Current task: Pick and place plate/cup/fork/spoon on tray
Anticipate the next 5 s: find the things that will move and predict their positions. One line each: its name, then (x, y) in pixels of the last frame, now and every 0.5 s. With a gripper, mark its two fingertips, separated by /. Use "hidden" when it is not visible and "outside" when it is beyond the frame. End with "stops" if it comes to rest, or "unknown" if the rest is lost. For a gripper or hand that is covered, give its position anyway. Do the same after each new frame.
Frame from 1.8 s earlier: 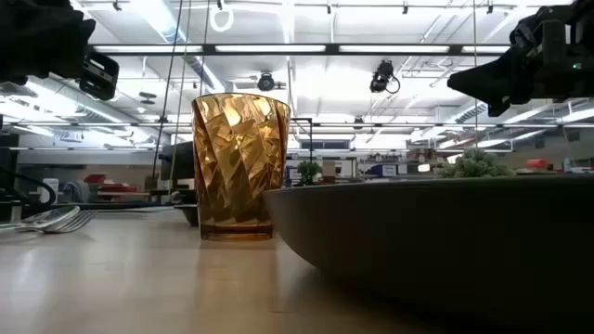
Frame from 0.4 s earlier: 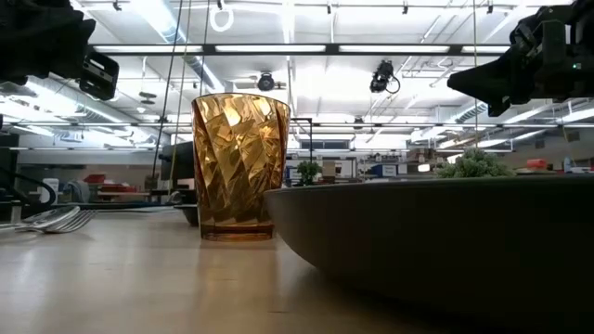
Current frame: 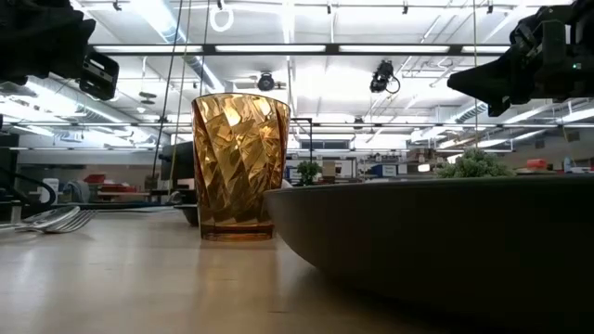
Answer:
amber textured cup: (240, 166) (240, 166) (240, 166) (240, 166) (240, 166) (240, 166) (240, 166) (240, 166) (234, 166) (230, 162) (259, 138)
robot's left gripper: (94, 27)/(84, 20) (96, 23)/(87, 16) (132, 89)/(128, 82) (150, 100)/(147, 93) (197, 86)/(193, 76) (227, 96)/(225, 71) (236, 113)/(238, 91) (237, 146)/(238, 135) (237, 153)/(238, 146) (237, 150)/(237, 149) (251, 125)/(251, 124)

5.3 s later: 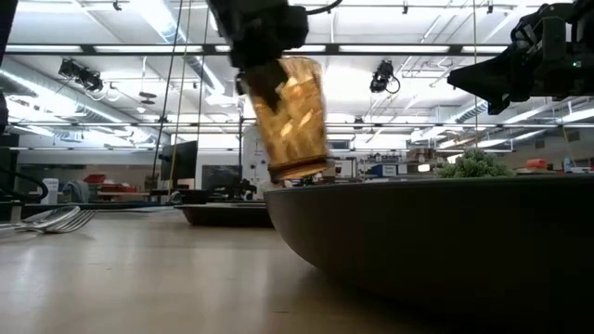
amber textured cup: (288, 118) (335, 148) (366, 161) (366, 173) (358, 181) (359, 184) (360, 187) (360, 187) (360, 187) (362, 187) (374, 187)
robot's left gripper: (288, 111)/(288, 110) (325, 134)/(326, 134) (359, 144)/(359, 144) (357, 159)/(357, 159) (345, 166)/(347, 166) (346, 165)/(350, 165) (345, 164)/(352, 164) (343, 161)/(350, 162) (325, 156)/(330, 157) (328, 179)/(335, 180) (352, 176)/(359, 178)

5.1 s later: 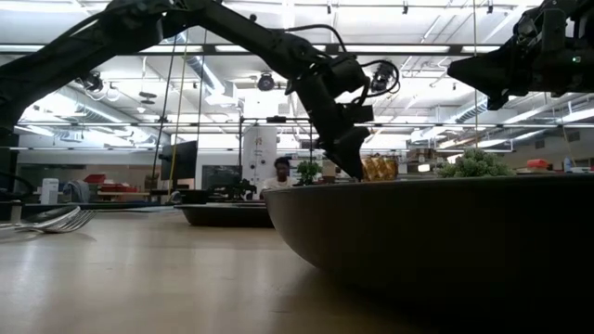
amber textured cup: (376, 187) (376, 187) (377, 187) (386, 187) (388, 187) (388, 187) (391, 187) stops
robot's left gripper: (355, 176)/(361, 178) (349, 180)/(354, 183) (352, 181)/(358, 185) (356, 174)/(363, 179) (362, 179)/(366, 183) (354, 186)/(358, 190) (368, 174)/(374, 177) (371, 174)/(376, 177) (349, 185)/(353, 187) (296, 191)/(297, 185) (301, 175)/(297, 167)

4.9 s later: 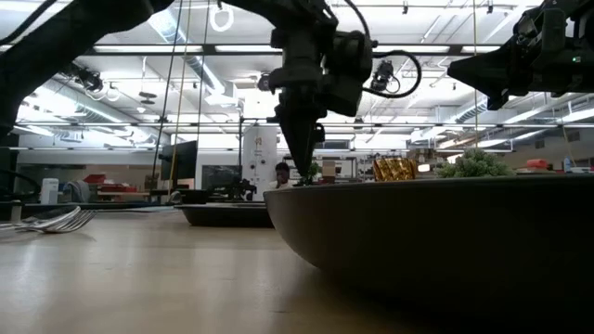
robot's left gripper: (302, 175)/(298, 168) (267, 168)/(259, 158) (251, 148)/(237, 139) (273, 134)/(260, 129) (264, 125)/(261, 117) (308, 135)/(333, 124) (313, 128)/(316, 127) (292, 129)/(292, 129) (213, 181)/(213, 181) (329, 146)/(334, 143) (311, 206)/(346, 188)

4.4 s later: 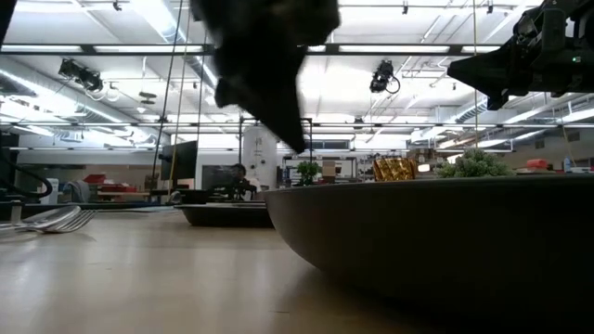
dark round plate: (473, 246) (473, 246) (473, 246) (459, 199) (441, 141) (392, 137) (357, 167) (361, 196) (375, 204) (381, 207) (381, 207)
robot's left gripper: (305, 150)/(306, 149) (313, 190)/(347, 171) (314, 223)/(340, 212) (328, 217)/(329, 217) (326, 160)/(327, 159) (314, 164)/(314, 164) (291, 174)/(292, 174) (294, 195)/(295, 195) (302, 199)/(310, 197) (277, 184)/(287, 179) (314, 75)/(318, 67)

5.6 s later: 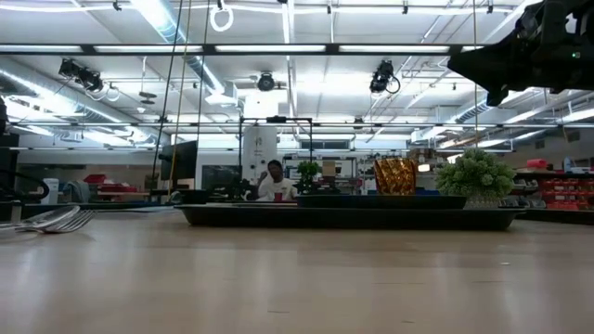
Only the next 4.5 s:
robot's left gripper: outside (309, 21)/(316, 10) (268, 12)/(272, 3) (238, 39)/(243, 31) (255, 47)/(261, 37) (243, 48)/(248, 36) (242, 38)/(247, 27) (246, 23)/(250, 12) (238, 21)/(242, 9) (214, 37)/(219, 27)

